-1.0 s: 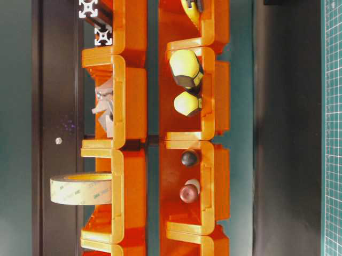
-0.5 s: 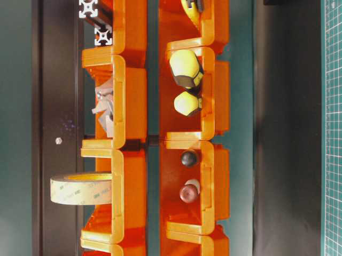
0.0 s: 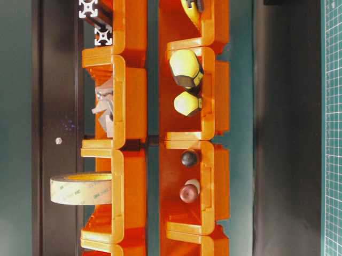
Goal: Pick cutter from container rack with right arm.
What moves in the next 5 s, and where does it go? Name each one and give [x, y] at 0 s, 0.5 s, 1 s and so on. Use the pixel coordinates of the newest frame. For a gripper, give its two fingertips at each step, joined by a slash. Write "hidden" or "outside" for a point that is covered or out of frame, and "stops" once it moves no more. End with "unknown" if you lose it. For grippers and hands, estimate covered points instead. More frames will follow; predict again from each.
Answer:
yellow utility cutter: [192, 7] [192, 7] [192, 7] [192, 7] [192, 7] [192, 7] [192, 8] [184, 9] [157, 2] [106, 9] [236, 60]
black robot gripper: outside outside outside outside outside [176, 4]/[201, 0] [177, 5]/[200, 1] [177, 4]/[199, 0] outside outside [238, 83]/[291, 59]

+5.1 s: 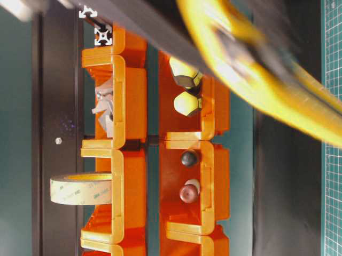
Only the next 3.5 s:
yellow utility cutter: [260, 69] [322, 126] [339, 106] [339, 109] hidden hidden hidden hidden
black robot gripper: [238, 83]/[291, 59] [321, 154]/[340, 123] [341, 142]/[341, 95] [341, 133]/[341, 87] [341, 118]/[341, 69] outside outside outside

